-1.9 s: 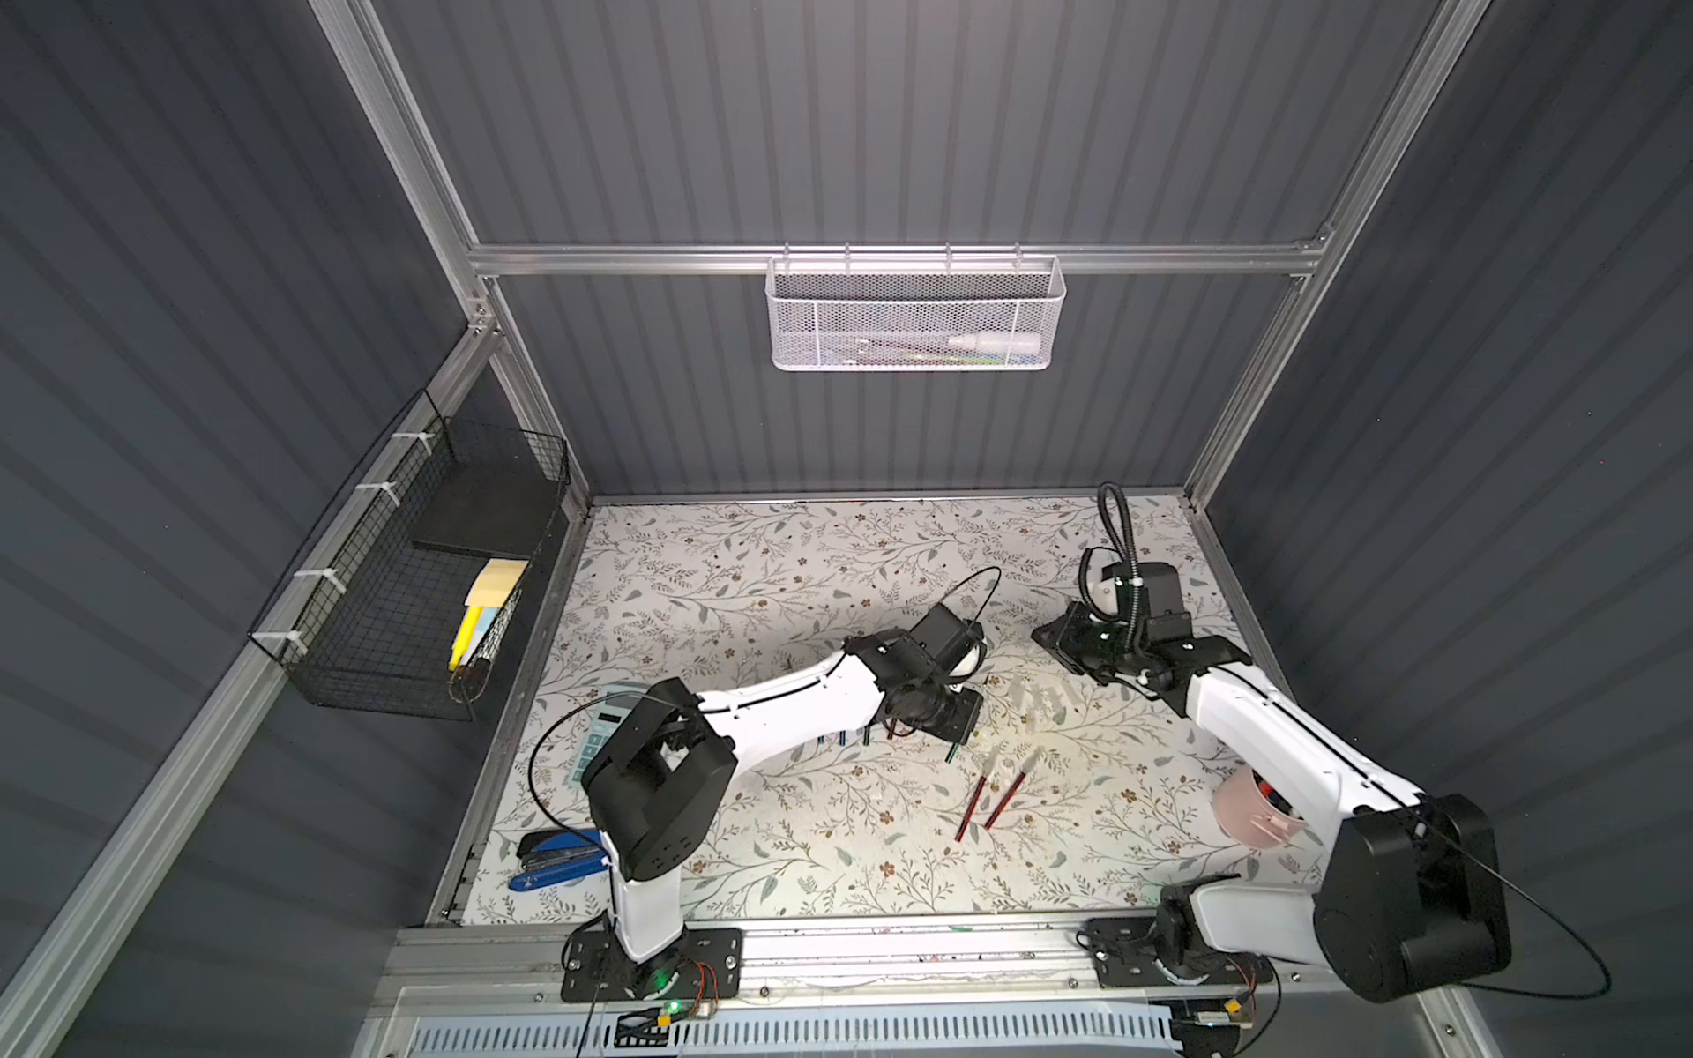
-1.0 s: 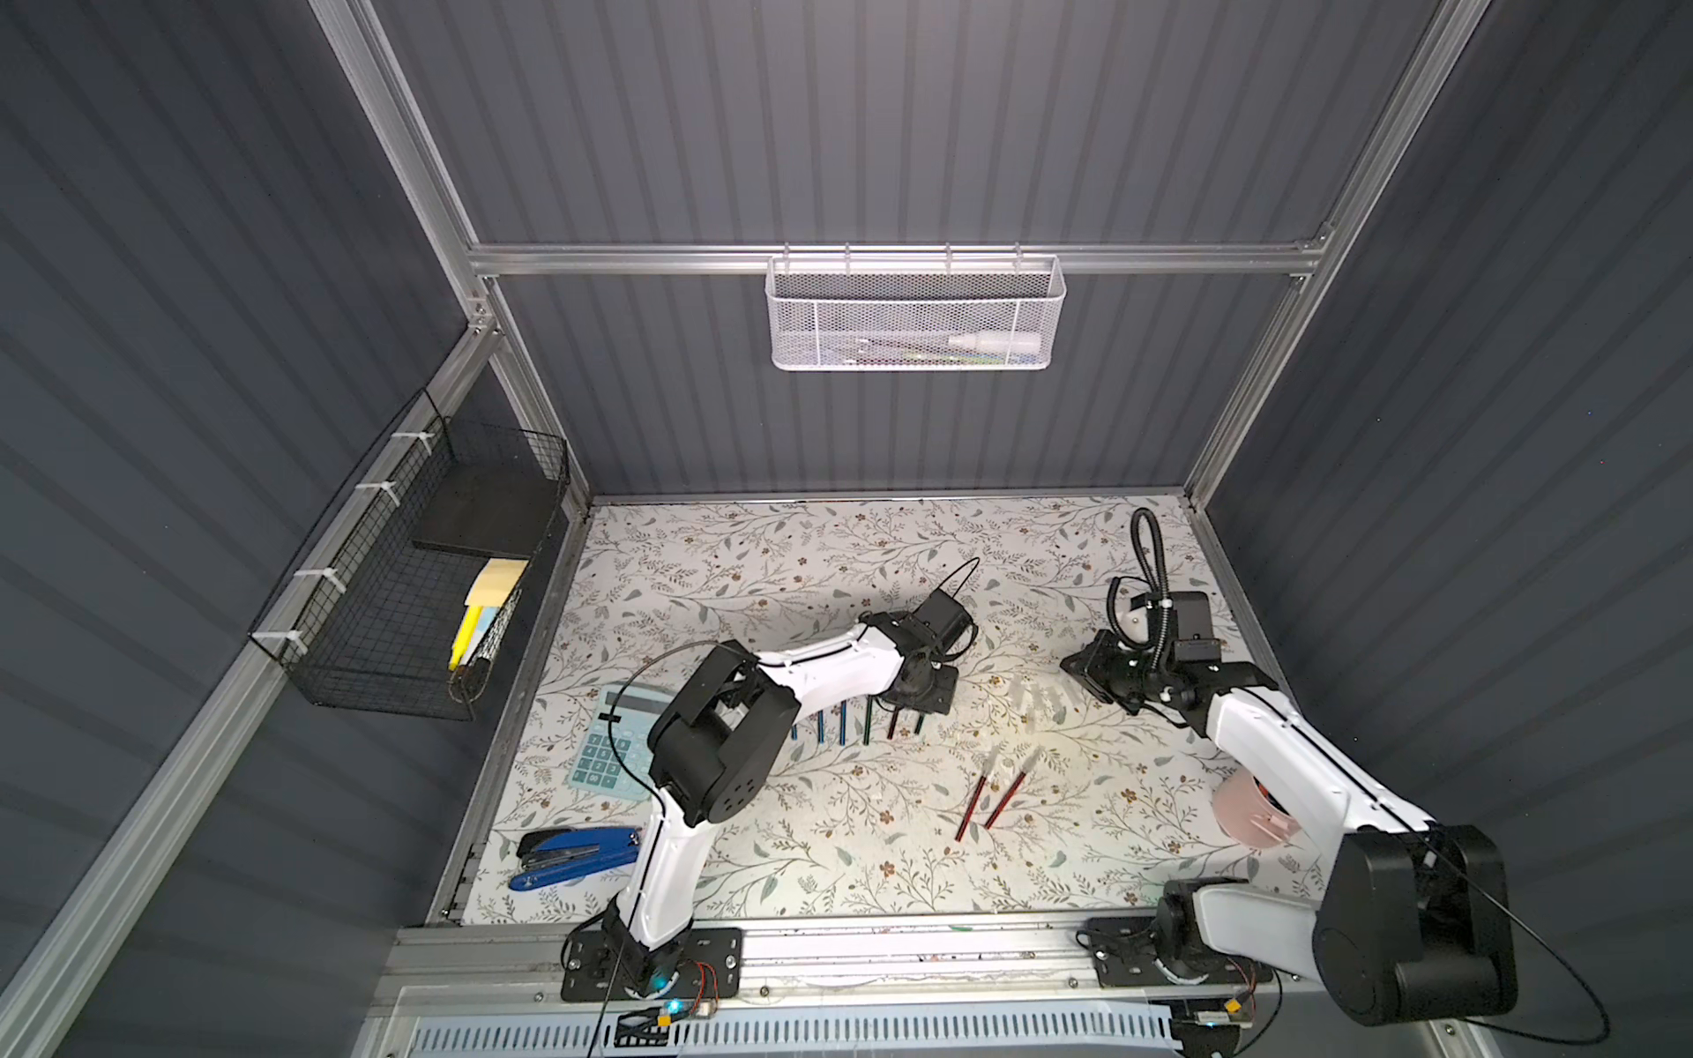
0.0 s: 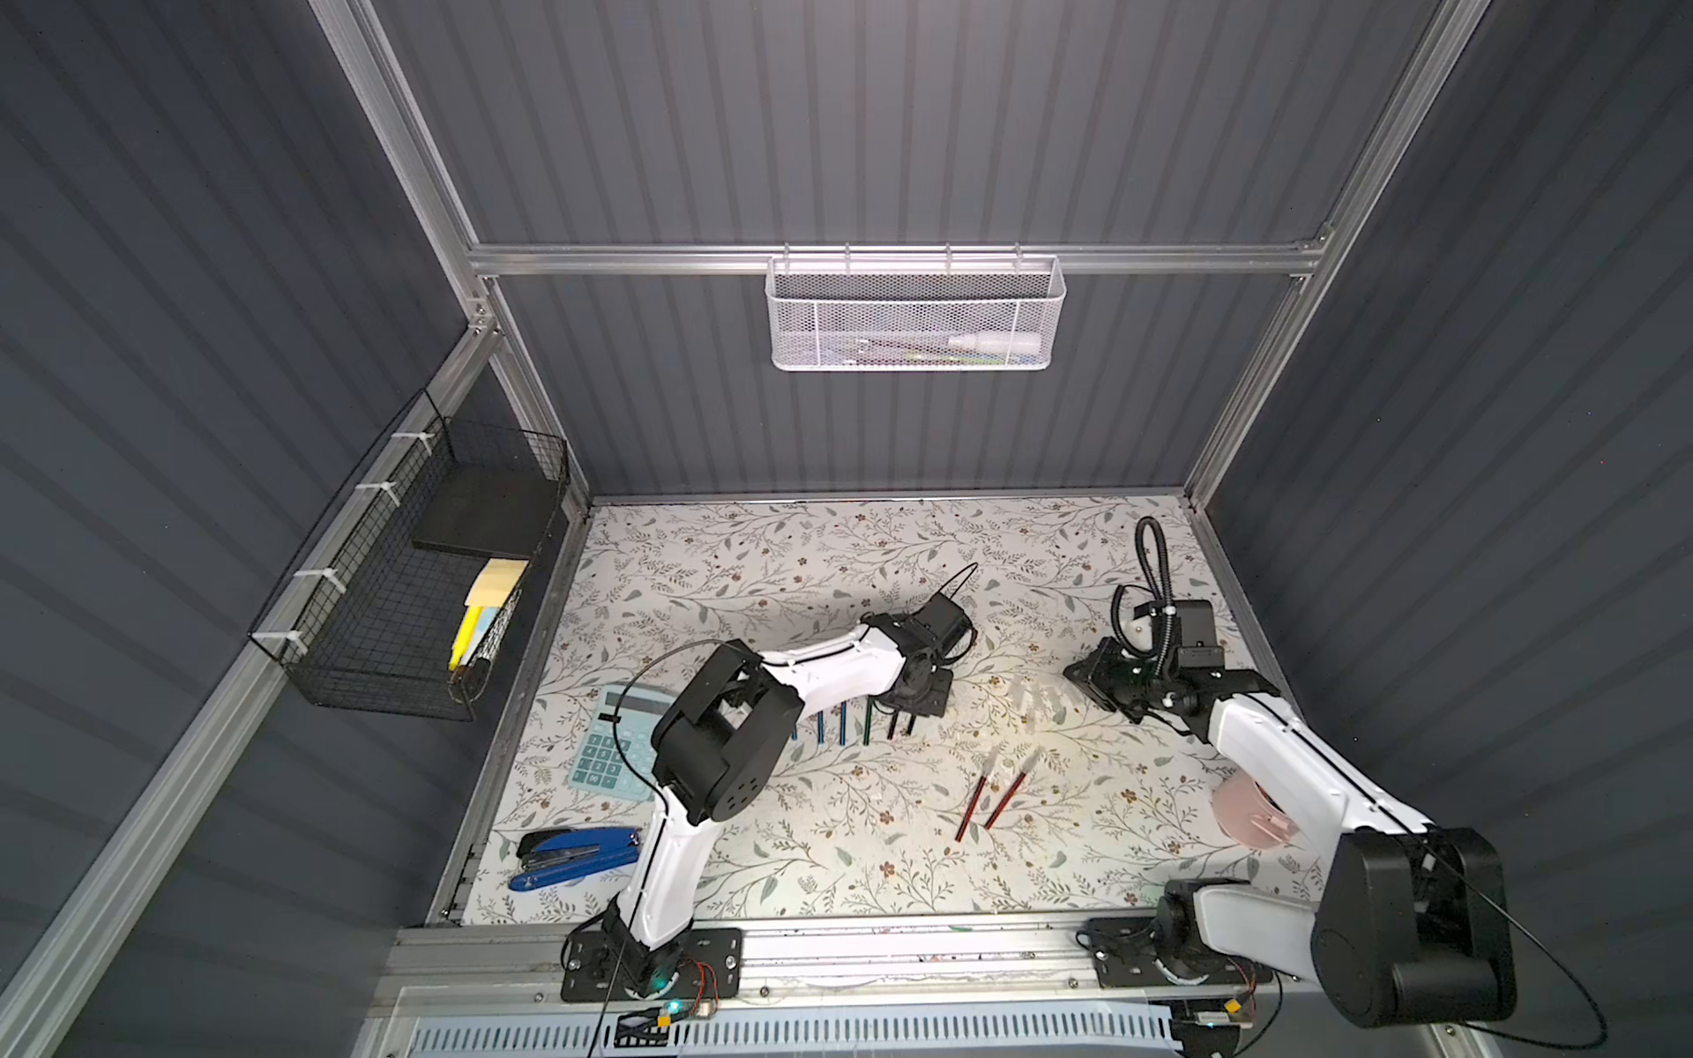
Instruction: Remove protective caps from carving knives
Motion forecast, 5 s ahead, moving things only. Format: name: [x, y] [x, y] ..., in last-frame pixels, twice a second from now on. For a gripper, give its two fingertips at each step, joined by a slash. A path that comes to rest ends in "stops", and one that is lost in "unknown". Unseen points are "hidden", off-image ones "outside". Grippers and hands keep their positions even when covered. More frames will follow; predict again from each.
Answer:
left gripper: [915, 706]/[928, 709] [915, 706]/[928, 709] [927, 688]/[945, 690] [931, 628]/[952, 635] [936, 614]/[960, 619] [958, 627]/[981, 640] [971, 704]/[992, 717] [944, 815]/[963, 823] [960, 812]/[979, 820] stops
right gripper: [1063, 669]/[1066, 674] [1063, 677]/[1066, 682] [1066, 693]/[1068, 699] [1080, 677]/[1085, 687] [1090, 680]/[1095, 690] stops

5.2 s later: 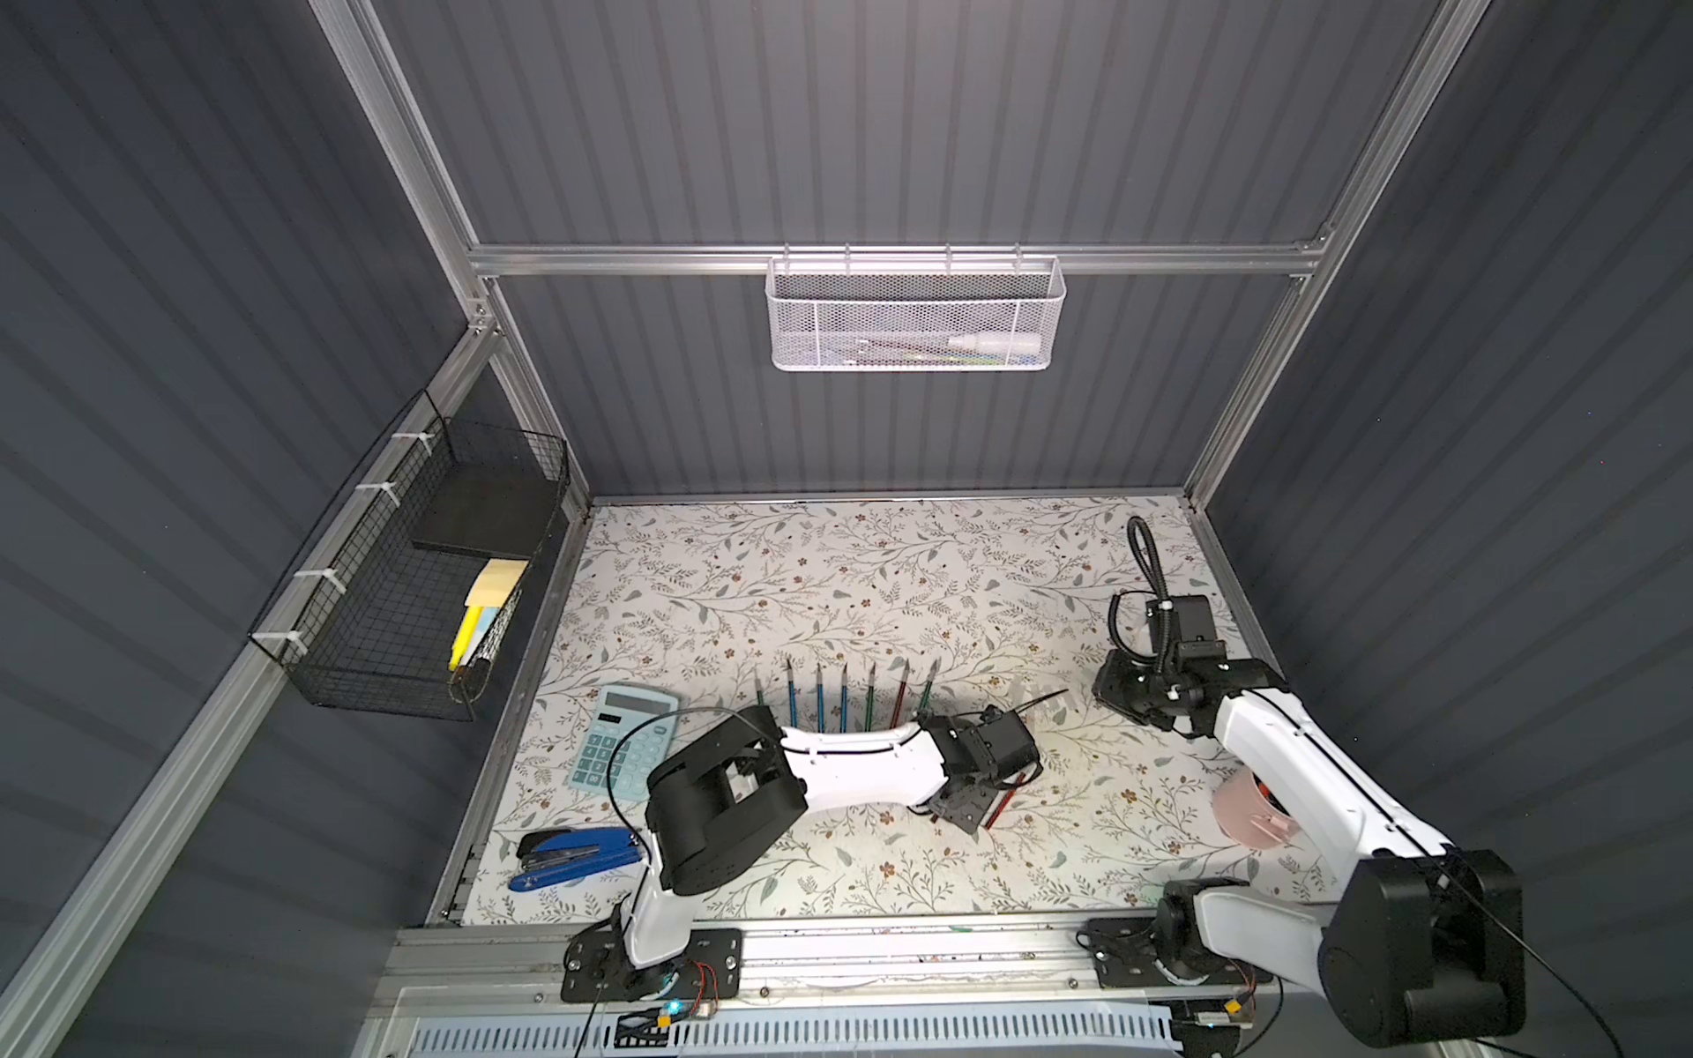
clear protective cap: hidden hidden hidden [982, 661] [973, 651] [975, 645] [975, 641] [983, 629] [1018, 614] [1052, 626] [1067, 645]
left gripper: [966, 812]/[976, 817] [966, 809]/[976, 815] [963, 717]/[973, 719] [960, 699]/[970, 702] [955, 688]/[966, 690] [955, 688]/[966, 690] [955, 686]/[966, 689] [961, 688]/[972, 691] [961, 703]/[971, 706] [956, 718]/[967, 721] [953, 722]/[964, 725]
right gripper: [1092, 688]/[1098, 698] [1087, 685]/[1092, 696] [1082, 677]/[1087, 688] [1061, 662]/[1066, 674] [1032, 651]/[1034, 664] [990, 634]/[995, 647] [972, 630]/[976, 639] [982, 623]/[985, 630] [1018, 610]/[1021, 616] [1052, 623]/[1054, 628] [1067, 643]/[1070, 648]

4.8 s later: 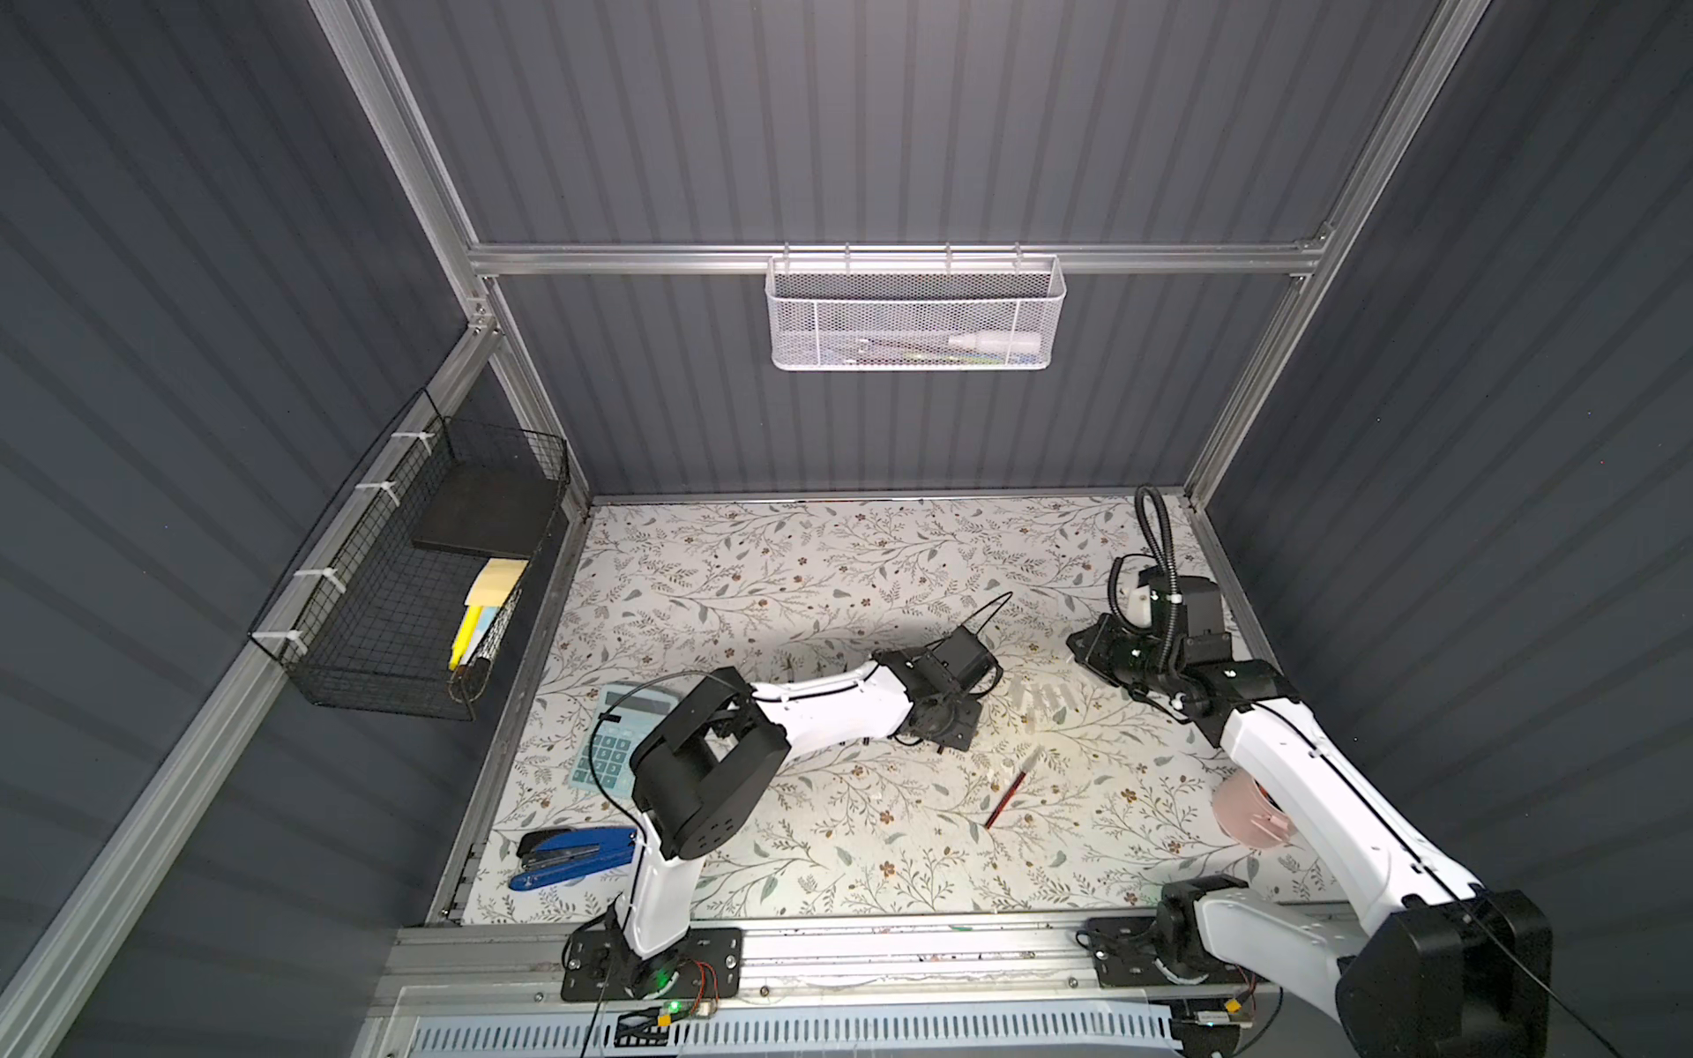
clear protective cap: [1066, 643] [1069, 649] [1071, 655] [1071, 656] [1071, 656] [1080, 684] [1080, 692] stops
left gripper: [955, 725]/[966, 727] [950, 718]/[961, 721] [945, 714]/[956, 717] [944, 714]/[956, 717] [942, 714]/[957, 717] [951, 700]/[968, 704] [949, 687]/[967, 692] [941, 686]/[960, 691] [937, 696]/[956, 701] [952, 733]/[971, 739] [979, 786]/[997, 793]
right gripper: [1066, 640]/[1069, 645] [1069, 647]/[1072, 652] [1071, 652]/[1074, 658] [1071, 653]/[1074, 659] [1071, 653]/[1074, 659] [1080, 682]/[1083, 687] [1081, 688]/[1084, 693] [1071, 684]/[1076, 689] [1068, 682]/[1073, 690] [1077, 680]/[1082, 690] [1090, 680]/[1095, 690]

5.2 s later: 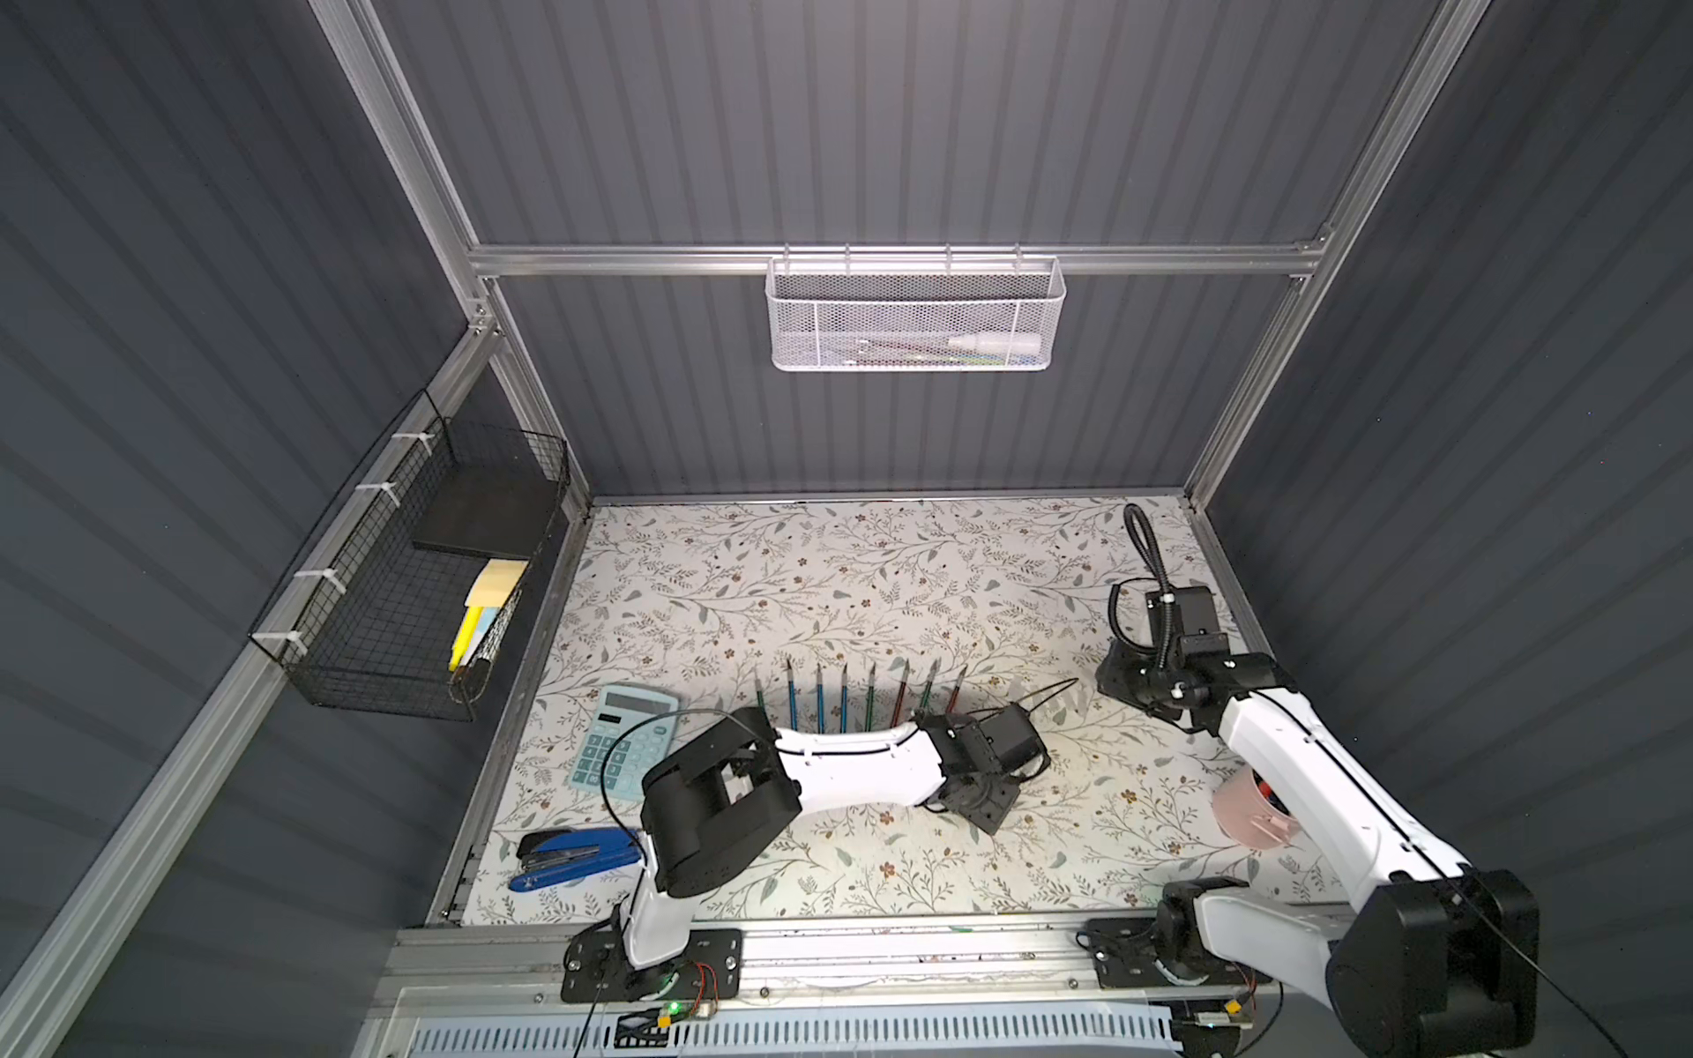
left gripper: [989, 807]/[1008, 815] [1000, 807]/[1016, 815] [1002, 805]/[1014, 811] [1004, 799]/[1015, 804] [1007, 790]/[1018, 795] [996, 756]/[1007, 762] [982, 717]/[992, 722] [975, 707]/[985, 712] stops
right gripper: [1095, 680]/[1100, 690] [1095, 685]/[1100, 696] [1095, 689]/[1100, 699] [1093, 689]/[1099, 699] [1091, 686]/[1096, 696] [1056, 677]/[1061, 688] [1014, 666]/[1019, 679] [999, 662]/[1004, 675] stops

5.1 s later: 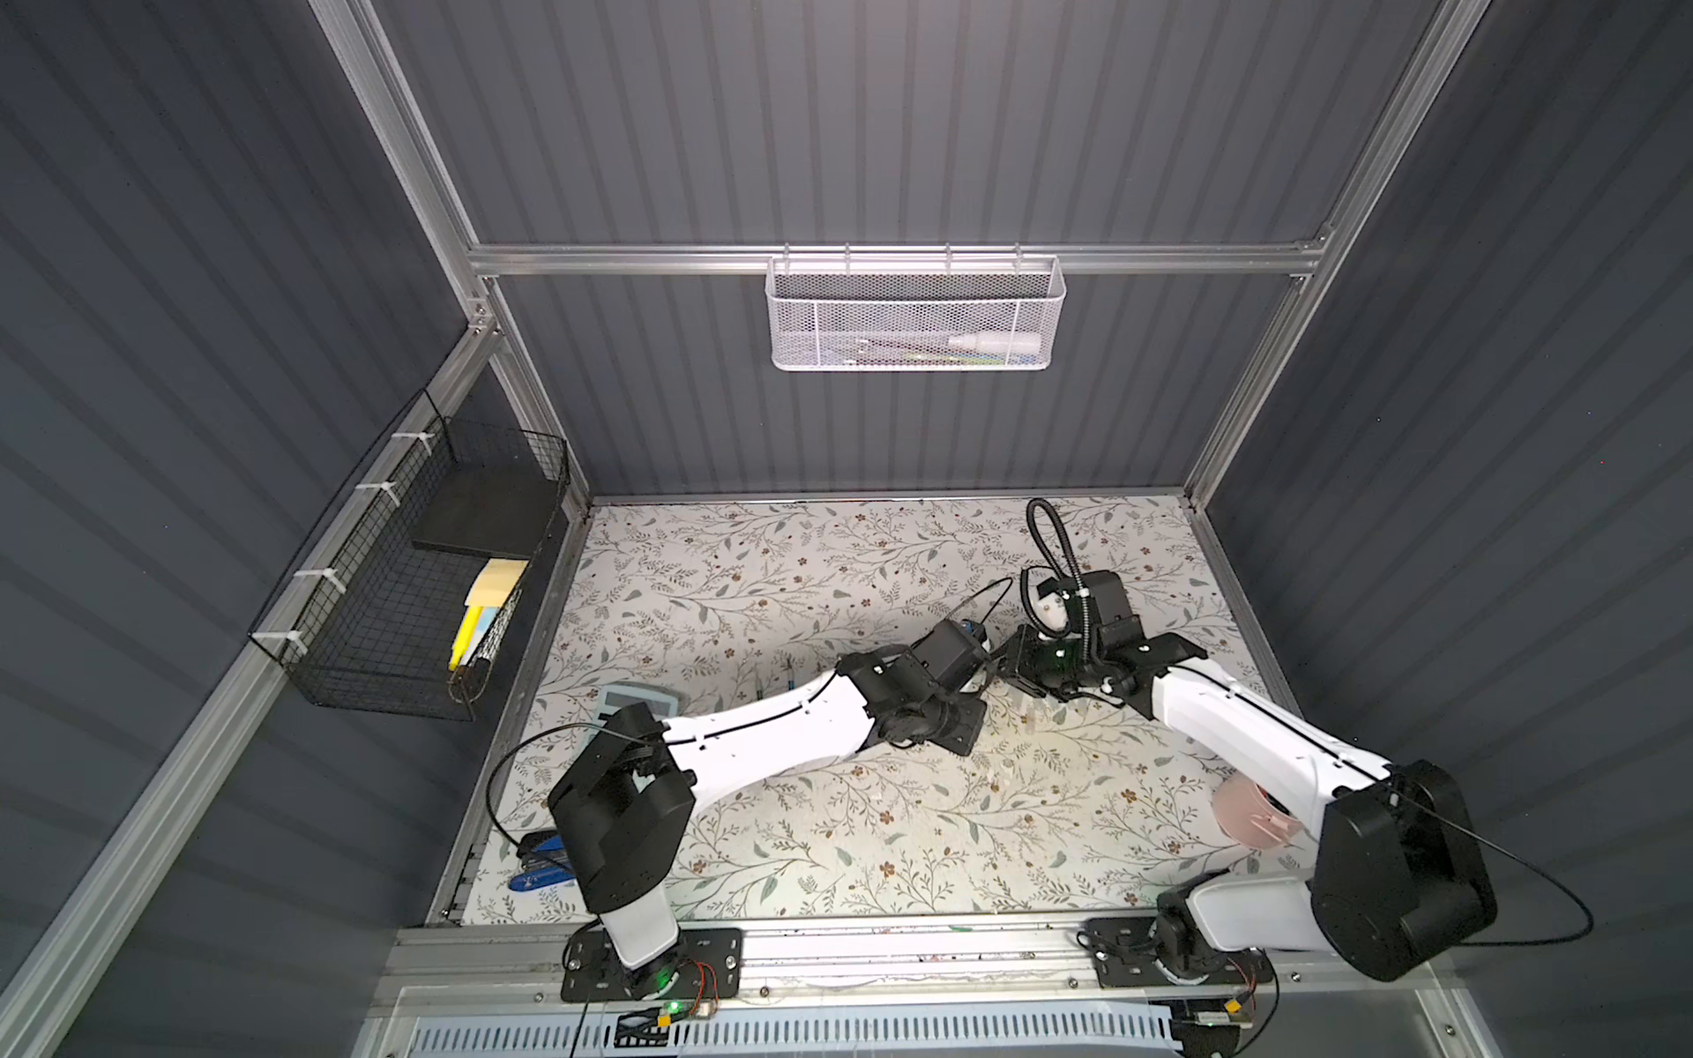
clear protective cap: [995, 667] [995, 664] [999, 658] [1004, 652] [1010, 647] [1025, 644] [1042, 650] [1060, 656] [1076, 666] [1088, 691] [1089, 699]
right gripper: [992, 661]/[995, 667] [992, 659]/[995, 664] [998, 653]/[1001, 658] [1004, 647]/[1006, 653] [1010, 644]/[1013, 649] [1025, 639]/[1027, 644] [1042, 646]/[1045, 651] [1060, 653]/[1062, 658] [1076, 663]/[1079, 668] [1088, 686]/[1090, 691] [1089, 695]/[1092, 701]

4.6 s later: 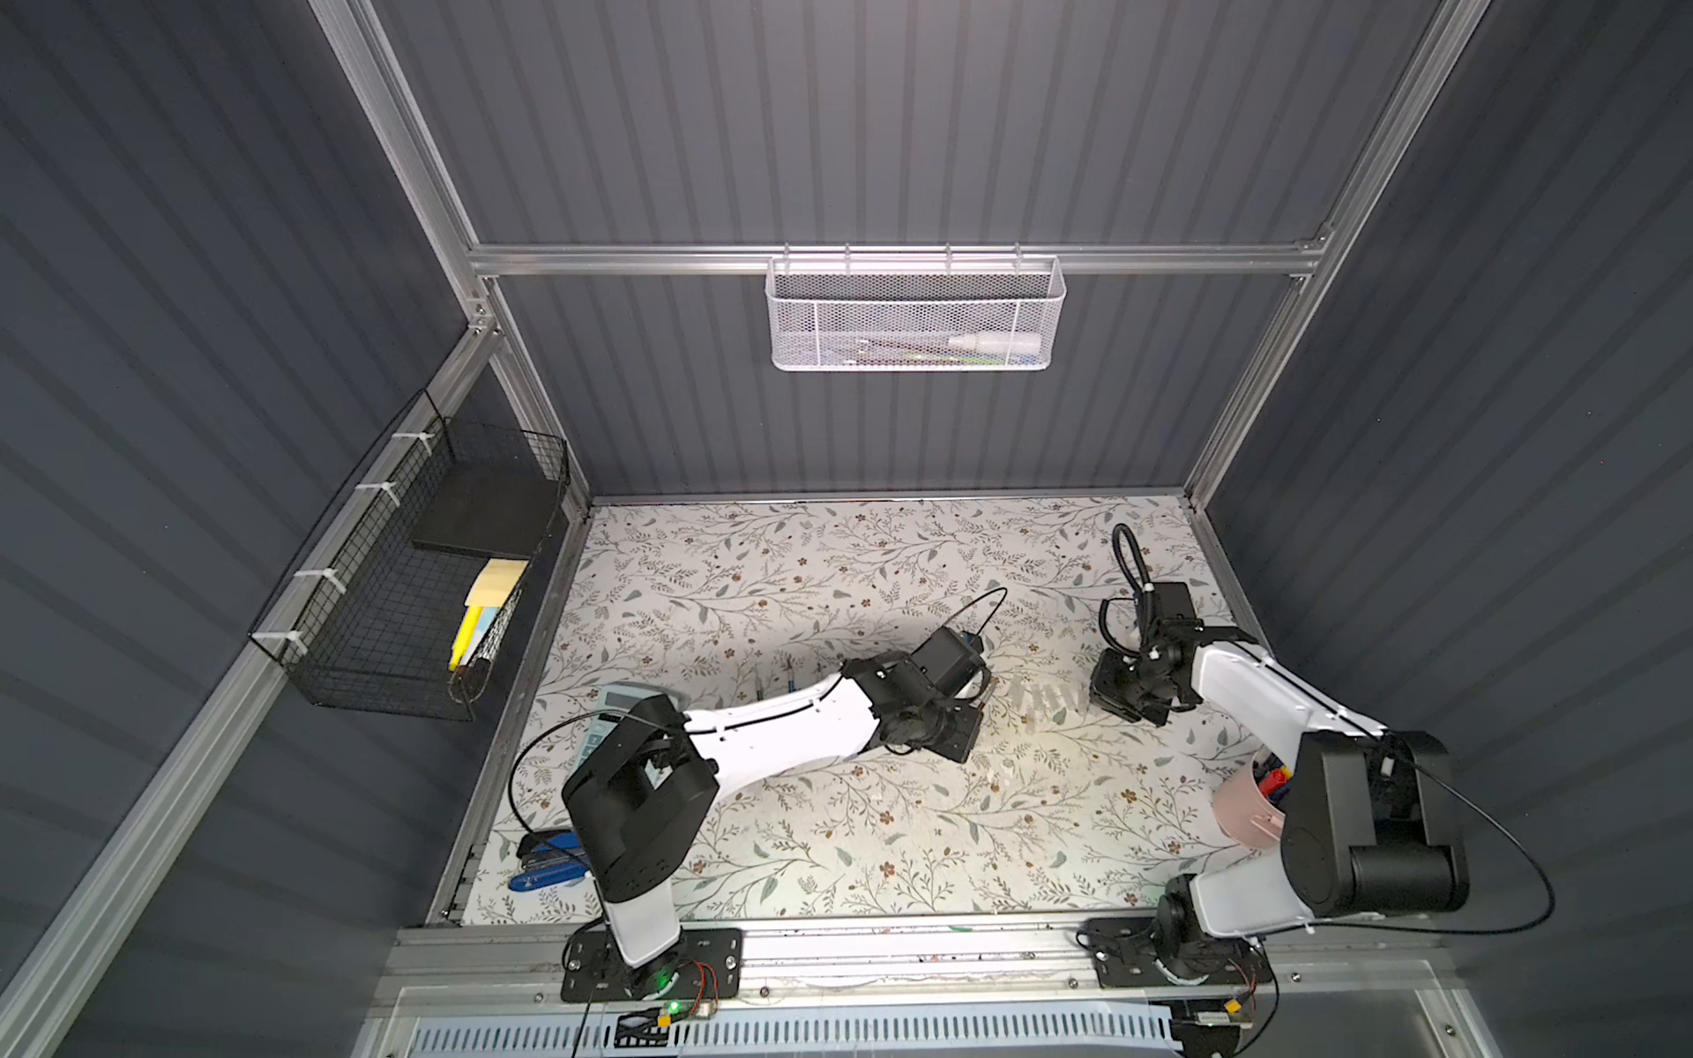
left gripper: [966, 719]/[976, 725] [966, 719]/[976, 725] [966, 719]/[976, 725] [968, 724]/[978, 729] [971, 731]/[982, 736] [975, 738]/[985, 743] [979, 738]/[989, 743] [983, 734]/[994, 739] [985, 723]/[998, 728] [986, 711]/[1002, 717] [930, 656]/[950, 661]
right gripper: [1090, 690]/[1092, 696] [1089, 696]/[1092, 702] [1088, 701]/[1092, 709] [1089, 700]/[1095, 709] [1093, 695]/[1098, 704] [1096, 690]/[1102, 700] [1098, 688]/[1103, 698] [1098, 688]/[1103, 698] [1098, 686]/[1103, 696] [1098, 683]/[1103, 694] [1108, 661]/[1112, 682]

